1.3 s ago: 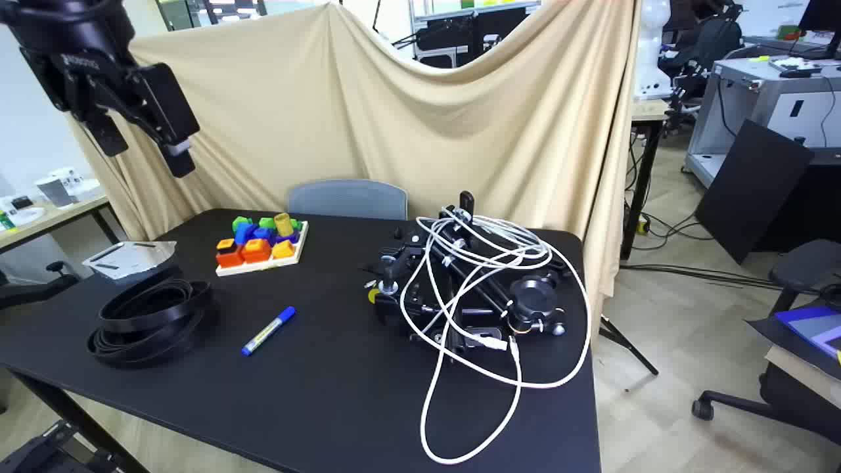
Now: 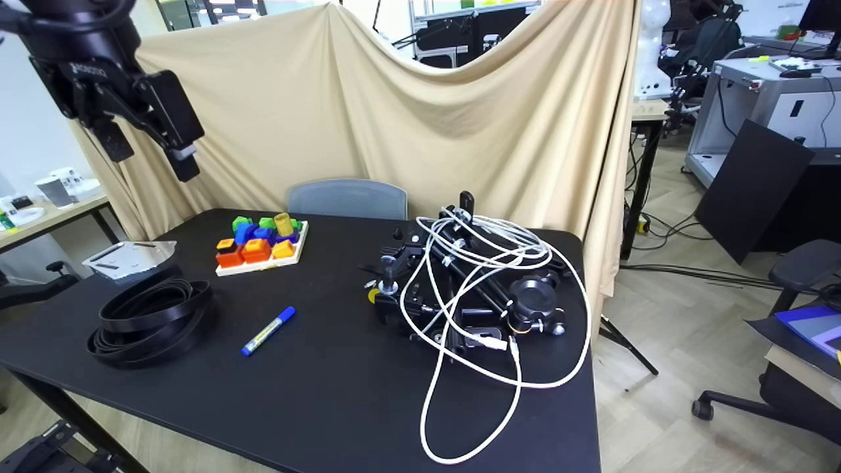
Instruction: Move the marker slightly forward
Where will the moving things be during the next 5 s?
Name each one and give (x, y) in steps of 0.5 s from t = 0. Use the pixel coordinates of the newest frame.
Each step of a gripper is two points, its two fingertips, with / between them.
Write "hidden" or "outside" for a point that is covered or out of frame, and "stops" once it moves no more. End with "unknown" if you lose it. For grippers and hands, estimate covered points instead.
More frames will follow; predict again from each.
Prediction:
blue marker: (268, 331) (268, 331) (268, 331) (268, 331) (268, 331) (267, 331) (267, 331) (265, 330) (269, 313) (281, 288) (292, 286)
black two-finger gripper: (124, 158)/(188, 177) (162, 202)/(217, 216) (201, 247)/(247, 255) (210, 260)/(253, 268) (239, 296)/(280, 304) (251, 306)/(282, 312) (262, 316)/(285, 321) (269, 315)/(281, 319) (273, 299)/(284, 303) (283, 277)/(292, 281) (292, 278)/(303, 282)

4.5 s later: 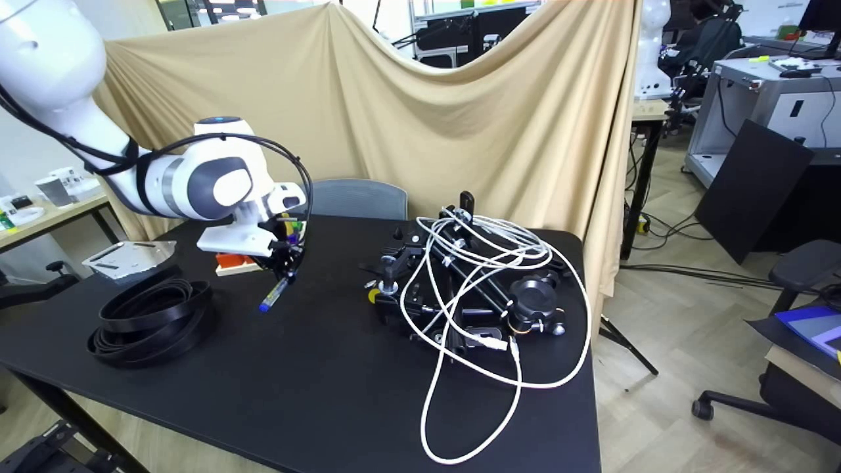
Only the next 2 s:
blue marker: (280, 288) (292, 286) (294, 292) (300, 294) (304, 295)
black two-finger gripper: (282, 277)/(292, 281) (292, 278)/(302, 281) (294, 283)/(305, 286) (290, 285)/(312, 288) (282, 274)/(320, 276)

